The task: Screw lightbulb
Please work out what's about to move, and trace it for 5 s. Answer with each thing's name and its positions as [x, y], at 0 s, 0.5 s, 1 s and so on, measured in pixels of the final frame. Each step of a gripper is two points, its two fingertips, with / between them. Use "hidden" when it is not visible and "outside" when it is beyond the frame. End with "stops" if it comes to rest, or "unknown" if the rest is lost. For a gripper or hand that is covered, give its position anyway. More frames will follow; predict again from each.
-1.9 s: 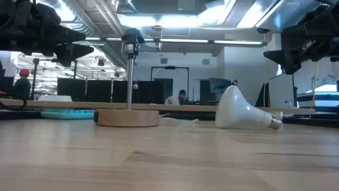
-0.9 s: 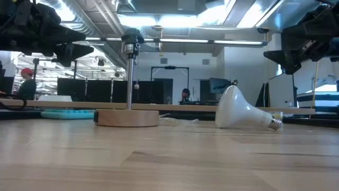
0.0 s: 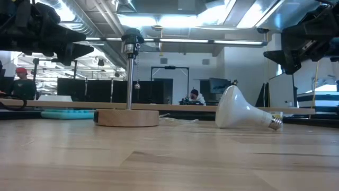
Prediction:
white light bulb: [244, 110] [244, 110] [244, 110] [244, 110] [244, 110] [244, 110] [244, 110] [235, 110] [239, 109] [257, 108] [259, 108]
robot's left gripper: [94, 50]/[87, 40] [94, 30]/[87, 10] [96, 14]/outside outside outside [246, 59]/[270, 50] [218, 94]/[239, 90] [215, 106]/[222, 112] [209, 87]/[220, 89] [244, 95]/[268, 82] [245, 115]/[267, 106]
robot's right gripper: [281, 37]/[264, 58] [280, 38]/[263, 57] [282, 32]/[264, 55] [286, 31]/[267, 54] [287, 31]/[267, 54] [283, 44]/[267, 63] [284, 45]/[267, 64] [284, 45]/[267, 65] [284, 46]/[267, 65] [281, 68]/[267, 82] [275, 101]/[267, 109]

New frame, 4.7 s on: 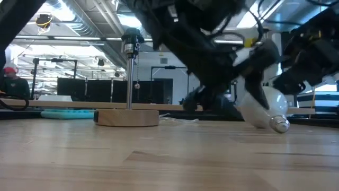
white light bulb: [264, 108] [256, 109] [250, 109] [248, 109] [246, 109] [246, 107] [249, 85] [245, 30] hidden hidden hidden
robot's left gripper: [242, 116]/[265, 106] [246, 115]/[267, 105] [245, 125]/[265, 113] [245, 121]/[266, 110] [243, 123]/[263, 112] [229, 133]/[243, 129] [237, 93]/[249, 90] outside outside outside outside
robot's right gripper: [273, 90]/[267, 98] [271, 103]/[263, 110] [268, 112]/[262, 120] [270, 117]/[263, 125] [259, 118]/[254, 127] [261, 106]/[250, 121] [303, 28]/[263, 62] outside/[267, 15] outside/[246, 27] outside/[232, 19] outside/[213, 5]

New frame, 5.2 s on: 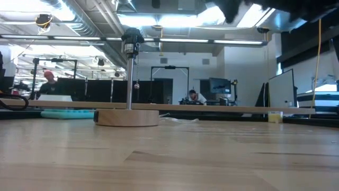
white light bulb: hidden hidden hidden hidden hidden [184, 0] [182, 0] [178, 0] [163, 0] [154, 0] hidden
lamp with round wooden base: [129, 85] [129, 85] [129, 85] [129, 85] [129, 85] [129, 85] [129, 85] [133, 79] [136, 63] [138, 54] [140, 54]
robot's left gripper: outside outside outside [136, 9]/outside [120, 48]/[116, 37] [127, 54]/[122, 45] [143, 52]/[135, 42] [145, 55]/[142, 50] [155, 20]/[149, 11] [156, 15]/[151, 6] [156, 15]/[151, 6]
robot's right gripper: outside outside outside outside outside outside outside/[173, 0] outside/[170, 0] outside outside outside

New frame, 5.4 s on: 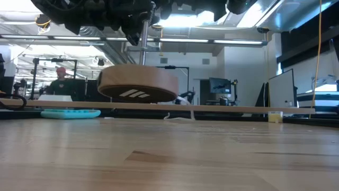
lamp with round wooden base: [142, 54] [143, 56] [145, 57] [147, 53] [147, 50] [148, 56] [150, 66] [153, 76] [152, 80] [151, 82] [152, 84]
robot's left gripper: [158, 17]/[154, 8] [161, 31]/[160, 24] [157, 31]/[159, 27] [158, 25]/[160, 20] [158, 28]/[159, 23] [153, 29]/[155, 18] [143, 24]/[145, 10] [134, 31]/[136, 17] [150, 11]/outside [156, 11]/[157, 4] [155, 10]/[157, 4]
robot's right gripper: outside outside/[142, 4] [139, 0]/[140, 8] outside outside outside/[140, 3] [139, 3]/[139, 11] [140, 17]/[140, 24] [139, 17]/[140, 23] [139, 17]/[140, 24] [147, 11]/[147, 25]

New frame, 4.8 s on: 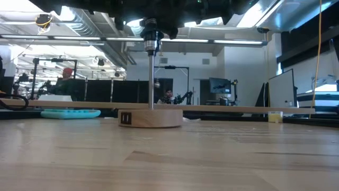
white light bulb: [145, 0] [143, 0] [151, 0] [153, 0] [153, 0] [153, 0] [152, 0] [152, 0] [153, 0] [156, 0] [162, 0]
robot's left gripper: [156, 11]/[157, 5] [152, 3]/outside [160, 10]/[162, 4] [161, 10]/[163, 3] [161, 9]/[163, 2] [161, 7]/outside [158, 6]/outside [150, 10]/outside outside outside [132, 8]/outside
robot's right gripper: [139, 13]/[140, 23] outside/[180, 12] [194, 11]/[190, 27] outside/[180, 13] outside/[150, 5] outside outside outside outside outside outside

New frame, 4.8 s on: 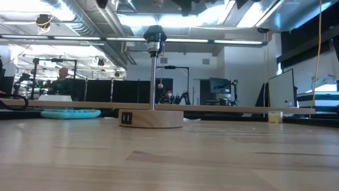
white light bulb: [158, 0] [168, 0] [174, 0] [172, 0] [166, 0] [159, 0] [158, 0] [158, 0] [157, 0] stops
lamp with round wooden base: [153, 84] [153, 84] [152, 83] [149, 82] [148, 81] [147, 80] [147, 77] [147, 74] [150, 73] [156, 75] [151, 76]
robot's left gripper: outside [135, 43]/[136, 31] [152, 55]/[147, 43] [168, 46]/[160, 35] [166, 46]/[161, 38] [166, 44]/[161, 37] [166, 38]/[160, 30] [168, 35]/[163, 26] [168, 35]/[165, 27] [168, 40]/[169, 34] [164, 40]/[167, 34]
robot's right gripper: outside outside outside outside outside outside/[151, 5] outside/[151, 7] [154, 2]/[150, 11] [153, 2]/[150, 11] [149, 17]/[150, 23] [149, 15]/[152, 21]

